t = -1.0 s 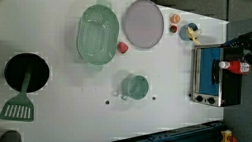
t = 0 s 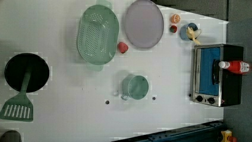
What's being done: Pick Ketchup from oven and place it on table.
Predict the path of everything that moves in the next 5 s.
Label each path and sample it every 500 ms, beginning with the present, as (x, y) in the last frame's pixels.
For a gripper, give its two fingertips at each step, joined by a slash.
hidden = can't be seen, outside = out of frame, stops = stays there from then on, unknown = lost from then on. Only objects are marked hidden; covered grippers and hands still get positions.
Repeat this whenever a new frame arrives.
red ketchup bottle: (236, 67) (236, 67) (236, 67) (236, 67) (235, 68) (239, 67) (243, 61) (247, 51) (232, 52) (193, 66) (173, 74)
black robot gripper: outside outside outside (243, 57)/(242, 76) (239, 60)/(239, 77) (242, 59)/(241, 75) outside outside (231, 40)/(240, 53) (190, 57)/(202, 67) (170, 65)/(182, 75)

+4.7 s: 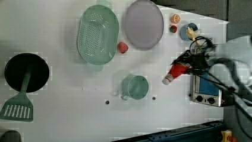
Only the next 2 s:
red ketchup bottle: (176, 72) (171, 75) (166, 79) stops
black robot gripper: (172, 64)/(185, 73) (168, 66)/(180, 77) (164, 68)/(175, 80) outside outside

